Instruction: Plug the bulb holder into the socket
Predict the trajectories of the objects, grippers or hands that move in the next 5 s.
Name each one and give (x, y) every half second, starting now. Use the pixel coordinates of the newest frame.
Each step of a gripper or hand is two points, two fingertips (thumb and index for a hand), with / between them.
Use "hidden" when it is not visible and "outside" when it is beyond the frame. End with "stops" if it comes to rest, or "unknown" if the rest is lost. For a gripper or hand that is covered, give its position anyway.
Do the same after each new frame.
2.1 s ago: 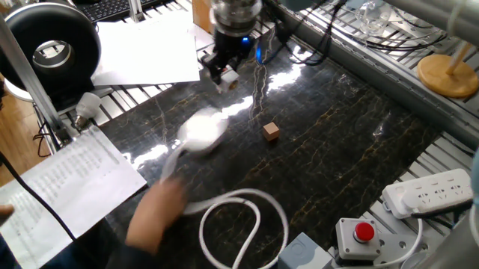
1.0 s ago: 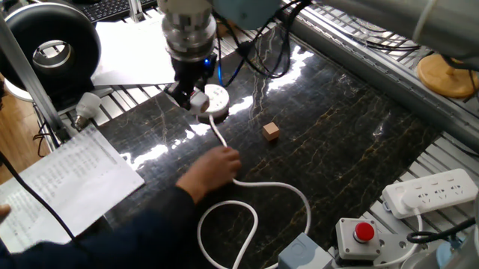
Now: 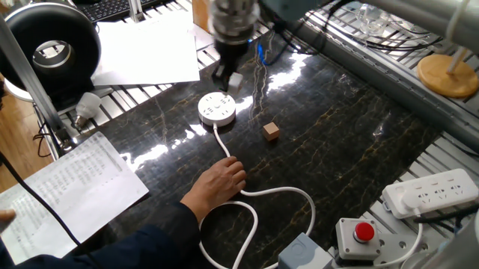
white bulb holder: (232, 83) (232, 87) (230, 91) (227, 95) (227, 98) stops
gripper: (227, 83)/(227, 83) (231, 84)/(231, 84) (224, 89)/(224, 89) (223, 94)/(224, 94) (224, 96)/(225, 96) stops

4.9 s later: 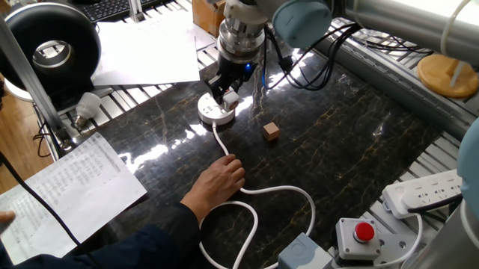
hand on the left: (13, 214)/(2, 226) (13, 214)/(2, 226) (13, 214)/(2, 226) (14, 214)/(2, 226) (14, 214)/(2, 226) (14, 214)/(2, 226) (14, 213)/(2, 225) (13, 215)/(1, 226) (9, 218)/(1, 228) (5, 218)/(0, 227) (3, 217)/(0, 226)
gripper: (225, 98)/(225, 98) (226, 98)/(226, 98) (227, 100)/(227, 99) (226, 99)/(227, 99) (226, 100)/(227, 100) (225, 102)/(226, 102) (223, 103)/(224, 102) (215, 105)/(236, 90) (219, 99)/(235, 85) (222, 83)/(226, 80) (213, 77)/(214, 77)

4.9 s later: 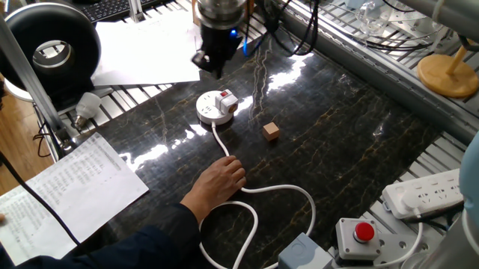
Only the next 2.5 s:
gripper: (214, 77)/(214, 76) (193, 77)/(194, 77) (190, 79)/(190, 79) (190, 81)/(191, 81) (201, 74)/(202, 73) (208, 80)/(209, 79)

